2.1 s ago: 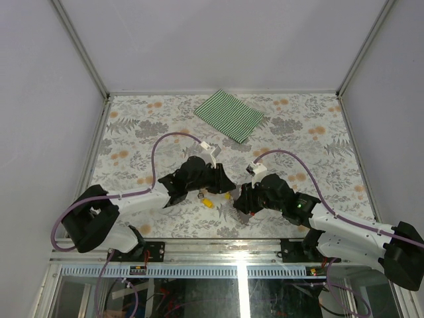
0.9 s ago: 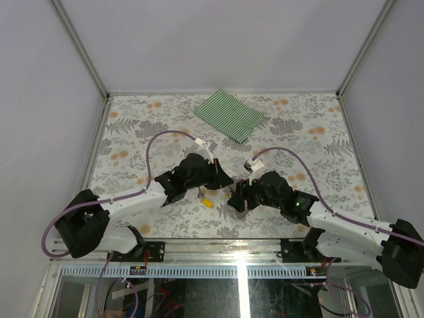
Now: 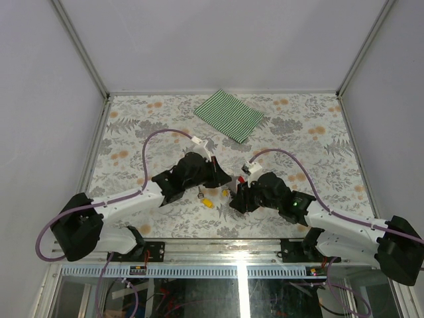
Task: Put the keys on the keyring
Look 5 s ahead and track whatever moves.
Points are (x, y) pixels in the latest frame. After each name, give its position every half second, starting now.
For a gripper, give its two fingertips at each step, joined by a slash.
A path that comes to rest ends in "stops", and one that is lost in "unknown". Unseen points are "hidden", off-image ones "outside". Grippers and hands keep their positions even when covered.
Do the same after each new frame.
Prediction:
metal keyring holder with red handle: (237, 191) (235, 183) (226, 174) (220, 169) (219, 168) (219, 168) (219, 170) (221, 171) (227, 170) (231, 167) (229, 166)
small yellow-headed key: (225, 193) (225, 185) (213, 174) (207, 167) (206, 165) (203, 158) (202, 153) (203, 153) (215, 161) (221, 159) (218, 157)
robot's left gripper: (230, 177)/(230, 177) (219, 163)/(227, 166) (200, 155)/(211, 169) (192, 152)/(207, 173) (195, 149)/(209, 168) (199, 147)/(207, 156) (198, 143)/(205, 151) (200, 142)/(208, 153) (199, 143)/(208, 154) (197, 157)/(206, 168) (202, 156)/(208, 165)
robot's right gripper: (231, 204)/(237, 200) (231, 196)/(237, 192) (222, 184)/(226, 178) (216, 181)/(219, 176) (215, 181)/(219, 175) (214, 181)/(218, 175) (214, 181)/(218, 175) (215, 184)/(219, 178) (220, 180)/(226, 177) (224, 176)/(230, 174) (221, 175)/(227, 173)

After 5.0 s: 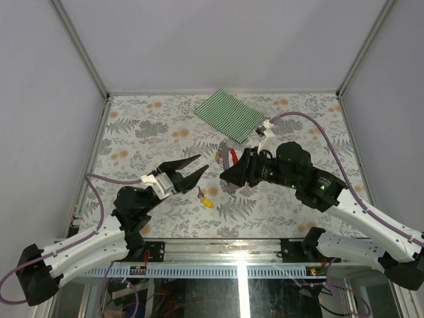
metal keyring holder with red handle: (229, 166) (227, 166) (227, 166) (226, 166) (226, 166) (226, 166) (226, 166) (227, 166) (227, 168) (219, 174) (223, 187)
small yellow-headed key: (217, 157) (215, 157) (215, 157) (215, 158) (215, 157) (215, 157) (215, 158) (216, 159) (214, 165) (210, 170) (211, 181)
robot's left gripper: (202, 156)/(209, 165) (210, 161)/(214, 168) (212, 159)/(217, 165) (213, 157)/(218, 163) (213, 154)/(217, 159) (214, 155)/(217, 159) (215, 157)/(217, 159) (217, 158)/(217, 158) (215, 159)/(215, 159) (214, 162)/(214, 163) (218, 178)/(218, 178)
robot's right gripper: (221, 175)/(227, 173) (220, 174)/(225, 172) (219, 174)/(224, 172) (219, 175)/(224, 173) (219, 176)/(224, 174) (219, 176)/(224, 174) (219, 176)/(224, 174) (219, 176)/(224, 174) (222, 178)/(228, 172) (230, 188)/(236, 173) (236, 184)/(237, 178)

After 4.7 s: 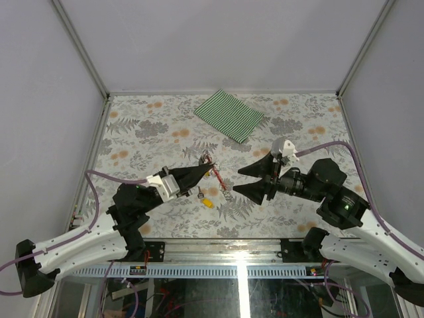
metal keyring holder with red handle: (217, 176) (225, 192) (227, 197) (228, 199) (228, 200) (228, 201) (231, 204) (234, 204) (234, 203) (233, 201) (233, 199)
small yellow-headed key: (208, 172) (212, 186) (218, 193) (220, 194) (221, 195) (222, 194) (226, 193) (231, 192) (232, 191) stops
robot's left gripper: (214, 165)/(214, 165) (220, 182)/(220, 182) (223, 189)/(223, 189) (225, 192)/(225, 192) (225, 192)/(225, 192) (225, 192)/(226, 192) (226, 183)/(227, 189) (230, 185)/(231, 191) (232, 185)/(233, 192) (234, 185)/(234, 191) (236, 189)/(236, 189)
robot's right gripper: (233, 186)/(238, 171) (236, 186)/(236, 180) (229, 190)/(229, 184) (226, 191)/(226, 183) (225, 192)/(225, 187) (225, 190)/(225, 190) (232, 186)/(232, 186) stops

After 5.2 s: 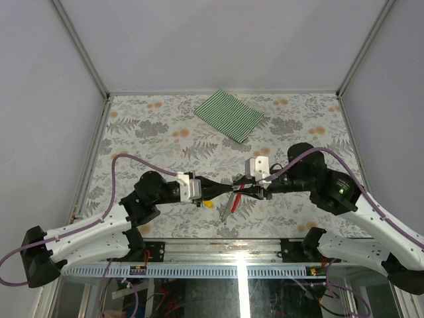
metal keyring holder with red handle: (232, 200) (227, 197) (225, 197) (226, 198) (227, 199) (226, 201) (229, 200) (236, 194) (243, 188) (246, 189) (245, 197)
small yellow-headed key: (231, 188) (222, 190) (218, 191) (220, 191) (221, 192) (221, 192) (227, 188) (237, 181) (247, 174) (250, 175) (247, 184)
robot's left gripper: (234, 189)/(234, 189) (225, 188)/(225, 188) (220, 187)/(220, 187) (222, 188)/(222, 188) (223, 189)/(223, 189) (222, 187)/(223, 191) (215, 178)/(217, 191) (212, 161)/(218, 170) (210, 164)/(223, 168) (194, 184)/(215, 183) (192, 189)/(211, 188)
robot's right gripper: (234, 191)/(234, 184) (234, 194)/(234, 181) (230, 191)/(230, 181) (226, 191)/(226, 183) (225, 190)/(224, 184) (225, 189)/(225, 189) (241, 182)/(241, 182) (244, 179)/(244, 179) (246, 171)/(246, 171) (250, 179)/(250, 179) (250, 185)/(250, 185)

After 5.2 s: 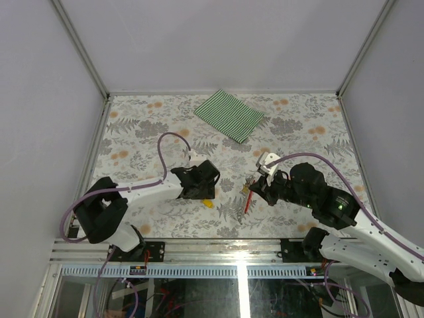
key with yellow tag: (205, 200) (205, 200) (205, 200) (213, 194) stops
robot's left gripper: (195, 195)/(210, 194) (199, 199)/(213, 198) (201, 198)/(216, 197) (210, 193)/(224, 193) (203, 187)/(217, 189) (201, 182)/(212, 192) (205, 184)/(212, 192) (206, 189)/(210, 195) (209, 192)/(209, 192) (211, 190)/(211, 190) (209, 187)/(213, 192)

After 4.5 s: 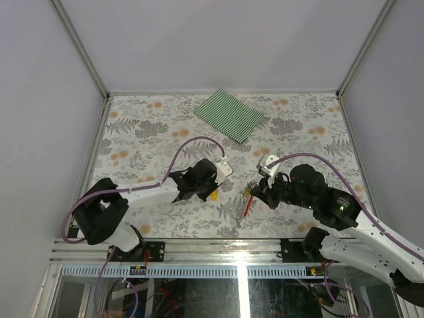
metal keyring holder with red handle: (246, 203) (246, 204) (246, 204) (246, 204) (246, 204) (246, 204) (245, 205) (245, 205) (246, 205) (248, 205) (237, 201)
key with yellow tag: (213, 192) (213, 192) (213, 192) (213, 192) hidden (217, 187) (217, 187) (217, 186) (217, 181) hidden (216, 170)
small yellow-headed key: (246, 193) (246, 193) (246, 193) (246, 193) (247, 193) (247, 194) (246, 194) (246, 194) (246, 195) (248, 195) (236, 189)
robot's left gripper: (211, 190)/(211, 190) (209, 187)/(213, 192) (206, 187)/(211, 194) (204, 185)/(211, 194) (212, 181)/(218, 190) (213, 177)/(218, 183) (210, 189)/(213, 193) (212, 191)/(212, 192) (215, 186)/(215, 186) (221, 178)/(221, 178) (221, 168)/(221, 168)
robot's right gripper: (251, 192)/(251, 192) (251, 192)/(251, 192) (251, 192)/(251, 192) (251, 192)/(251, 192) (251, 192)/(251, 192) (251, 193)/(251, 193) (251, 193)/(251, 193) (251, 193)/(251, 193) (251, 193)/(251, 193) (252, 192)/(252, 192) (239, 194)/(239, 194)

